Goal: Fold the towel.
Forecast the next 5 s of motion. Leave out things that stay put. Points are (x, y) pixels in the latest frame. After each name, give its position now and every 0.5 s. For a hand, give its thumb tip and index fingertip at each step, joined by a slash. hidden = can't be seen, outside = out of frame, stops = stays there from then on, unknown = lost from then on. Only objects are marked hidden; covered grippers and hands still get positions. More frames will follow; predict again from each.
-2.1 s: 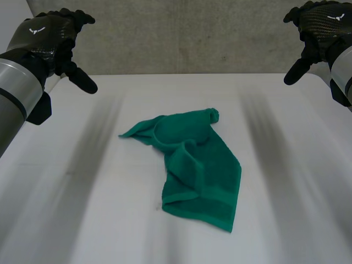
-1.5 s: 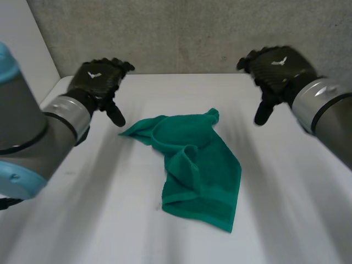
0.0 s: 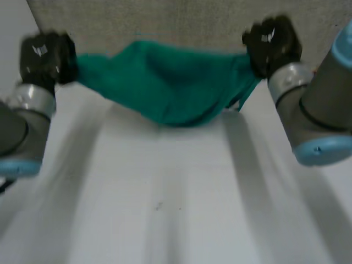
green towel: (169, 82) (184, 104) (198, 125) (205, 131) (203, 131) (201, 131) (195, 135) (184, 145) (177, 154) (178, 159) (184, 134)
left robot hand: (75, 76)/(74, 59) (104, 100)/(112, 69) (134, 124)/(150, 79) (163, 146)/(180, 120) (170, 151)/(184, 128) (178, 155)/(188, 137) (174, 158)/(181, 142) (153, 160)/(159, 141) (138, 154)/(145, 127) (132, 145)/(139, 115) (109, 128)/(115, 109)
right robot hand: (257, 73)/(247, 54) (240, 55)/(225, 33) (223, 37)/(202, 12) (242, 33)/(231, 7) (236, 33)/(224, 7) (229, 33)/(216, 8) (231, 51)/(218, 28) (246, 95)/(234, 76) (256, 130)/(246, 112) (260, 141)/(250, 123) (281, 123)/(266, 104)

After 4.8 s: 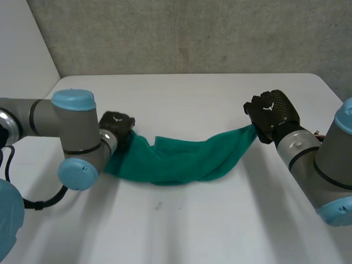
green towel: (178, 158) (193, 98) (188, 54) (186, 83) (188, 128) (194, 133) (194, 133) (194, 140) (194, 159) (199, 152) (199, 148)
left robot hand: (126, 147)/(133, 129) (83, 99)/(89, 78) outside outside (90, 133)/(95, 115) (85, 141)/(90, 122) (85, 143)/(91, 124) (77, 157)/(83, 139) (56, 193)/(65, 174) (75, 142)/(82, 127) (105, 140)/(114, 103)
right robot hand: (262, 140)/(252, 122) (308, 99)/(287, 76) outside outside (275, 151)/(266, 125) (295, 155)/(290, 118) (296, 143)/(293, 112) (295, 156)/(288, 136) (330, 182)/(312, 164) (305, 137)/(291, 117) (290, 134)/(278, 100)

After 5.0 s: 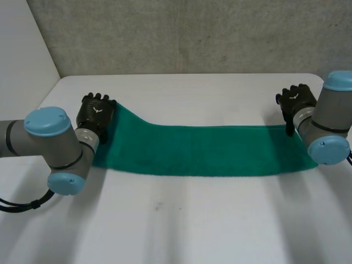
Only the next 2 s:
green towel: (199, 148) (198, 149) (197, 149) (213, 152) (247, 157)
left robot hand: (105, 140)/(114, 103) (95, 150)/(105, 111) (86, 161)/(97, 119) (80, 167)/(91, 123) (78, 167)/(89, 122)
right robot hand: (290, 134)/(278, 100) (294, 145)/(285, 118) (299, 156)/(291, 136) (302, 163)/(295, 147) outside

